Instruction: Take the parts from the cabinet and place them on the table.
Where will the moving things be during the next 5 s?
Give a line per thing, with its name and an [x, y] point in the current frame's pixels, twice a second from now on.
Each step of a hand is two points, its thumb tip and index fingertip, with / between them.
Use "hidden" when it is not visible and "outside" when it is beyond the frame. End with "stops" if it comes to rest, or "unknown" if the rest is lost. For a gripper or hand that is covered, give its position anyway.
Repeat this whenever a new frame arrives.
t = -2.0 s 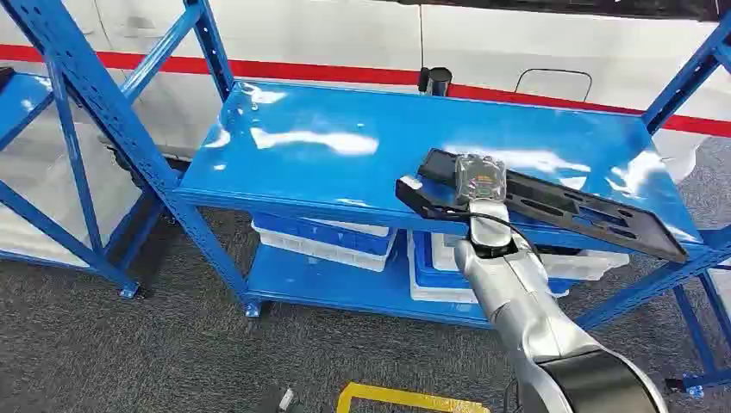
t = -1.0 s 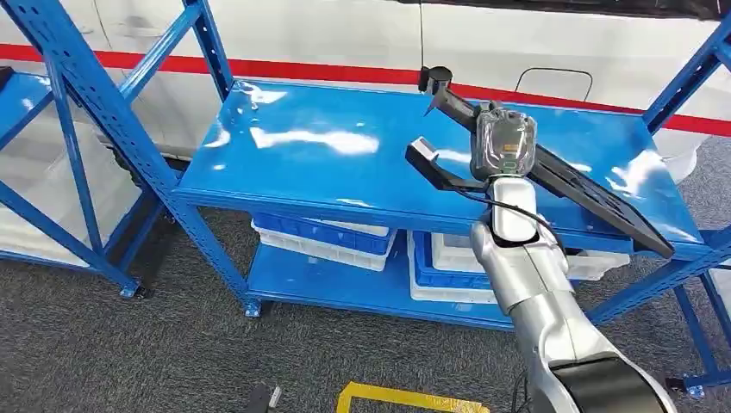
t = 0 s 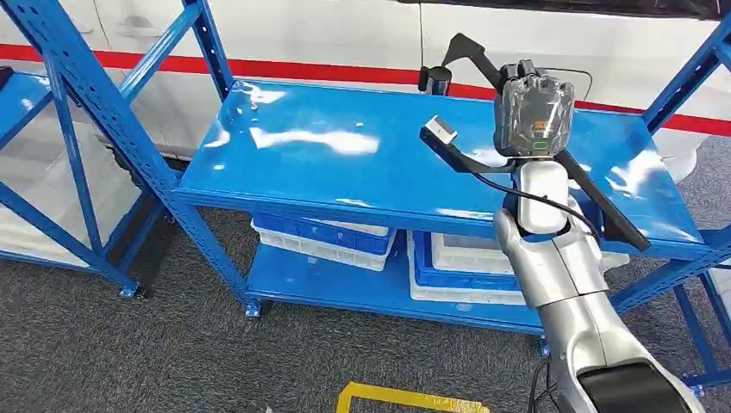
black plastic frame part: [551, 144] [555, 142] [566, 143] [569, 142] [571, 143] [573, 145] [576, 141] [570, 132] [573, 132] [576, 131] [583, 139]
right robot hand: [516, 107]/[511, 72] [527, 108]/[521, 72] [536, 109]/[531, 72] [543, 107]/[540, 69] [548, 111]/[544, 74] [552, 114]/[548, 78] [555, 117]/[555, 82] [555, 112]/[557, 75] [559, 110]/[563, 74] [562, 107]/[568, 72] [570, 118]/[576, 84]

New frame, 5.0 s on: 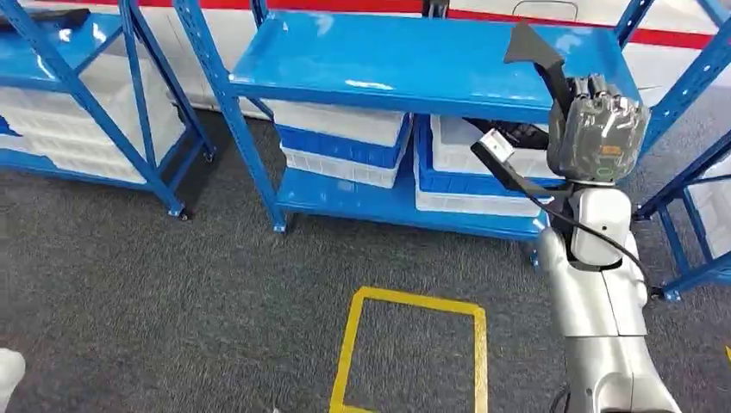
black plastic frame part: [584, 139] [583, 141] [587, 130] [586, 120] [580, 116] [564, 117] [545, 122] [532, 120] [527, 118] [516, 104] [516, 95]
right robot hand: [571, 119]/[577, 84] [569, 117]/[574, 84] [576, 106]/[584, 72] [575, 93]/[584, 58] [571, 89]/[579, 54] [554, 93]/[560, 59] [537, 101]/[544, 69] [524, 99]/[531, 67] [520, 96]/[527, 64] [506, 79]/[513, 46] [505, 68]/[513, 36]

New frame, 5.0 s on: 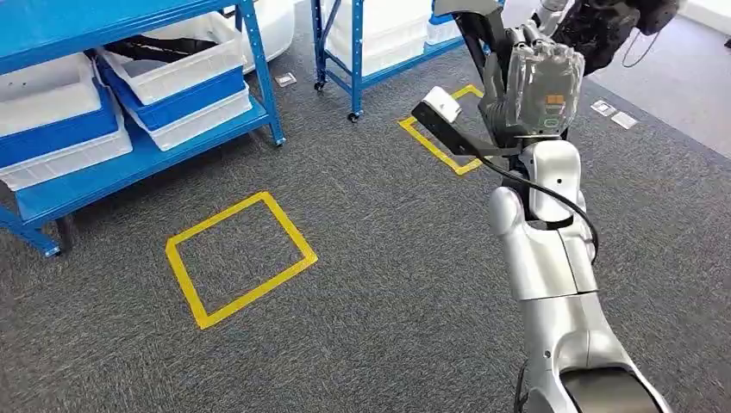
black plastic frame part: [515, 95] [525, 95] [532, 112] [533, 123] [536, 117] [551, 124] [575, 130] [607, 124] [630, 94] [651, 59] [656, 51]
right robot hand: [504, 68]/[512, 37] [519, 68]/[527, 35] [525, 89]/[533, 57] [528, 103]/[536, 71] [531, 95]/[540, 62] [547, 103]/[559, 70] [571, 108]/[585, 76] [603, 101]/[619, 68] [628, 67]/[645, 34] [649, 25]/[665, 0] [653, 21]/[669, 0]

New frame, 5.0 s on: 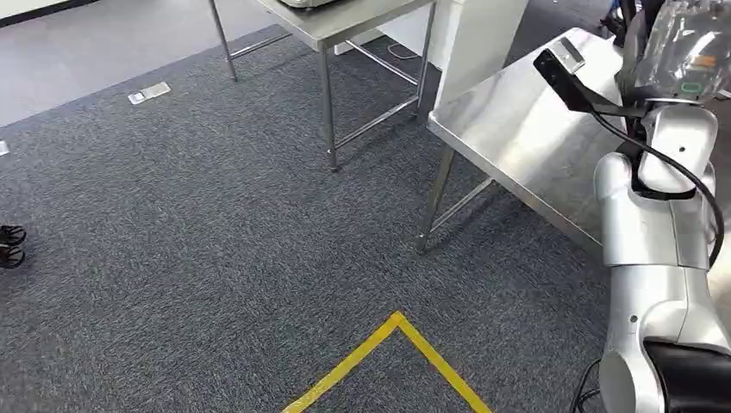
black plastic frame part: [656, 51] [636, 43] [634, 49] [632, 49] [616, 57] [605, 60] [587, 66] [587, 76] [557, 88] [540, 128] [530, 122]
right robot hand: [653, 21]/[669, 0] [634, 16]/[646, 0] [630, 33]/[638, 2] [629, 33]/[638, 2] [615, 43]/[622, 13] [603, 49]/[609, 19] [583, 57]/[586, 29] [583, 66]/[587, 37] [547, 68]/[548, 38] [518, 99]/[517, 68] [504, 97]/[500, 62]

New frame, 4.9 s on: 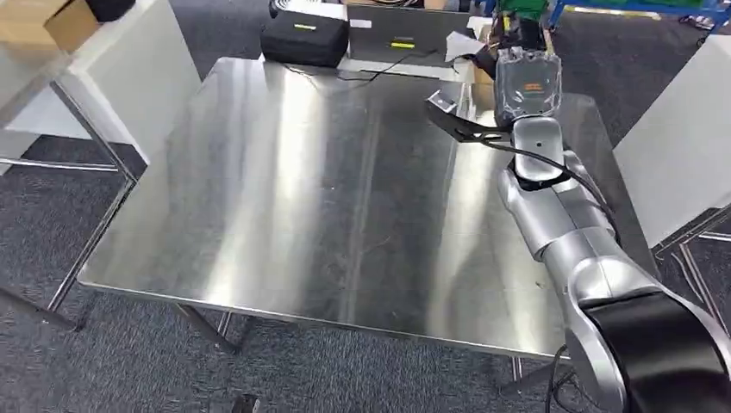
black plastic frame part: [531, 117] [523, 139] [520, 154] [517, 166] [514, 171] [513, 178] [506, 186] [495, 191] [494, 190] [496, 193] [483, 188]
right robot hand: [507, 91]/[504, 56] [490, 122]/[487, 88] [475, 149]/[470, 119] [465, 162]/[459, 135] [458, 167]/[451, 136] [447, 173]/[442, 132] [429, 180]/[421, 133] [409, 187]/[395, 137] [402, 188]/[389, 134] [400, 145]/[407, 69] [389, 136]/[419, 57]

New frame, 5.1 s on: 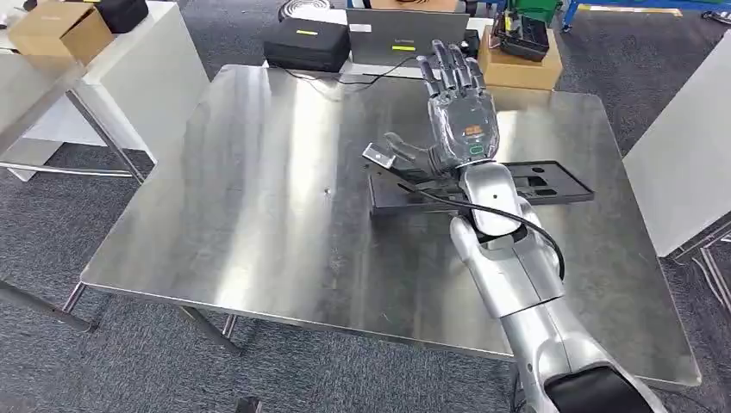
black plastic frame part: [480, 186] [475, 177] [471, 159] [463, 138] [467, 122] [476, 105] [474, 88] [473, 70] [473, 52] [471, 34] [480, 26]
right robot hand: [386, 136]/[421, 58] [383, 132]/[418, 59] [399, 138]/[435, 66] [395, 137]/[431, 65] [400, 135]/[436, 63] [394, 136]/[427, 65] [390, 134]/[424, 63] [390, 138]/[424, 67] [391, 143]/[424, 74] [394, 160]/[427, 95] [400, 163]/[433, 98]

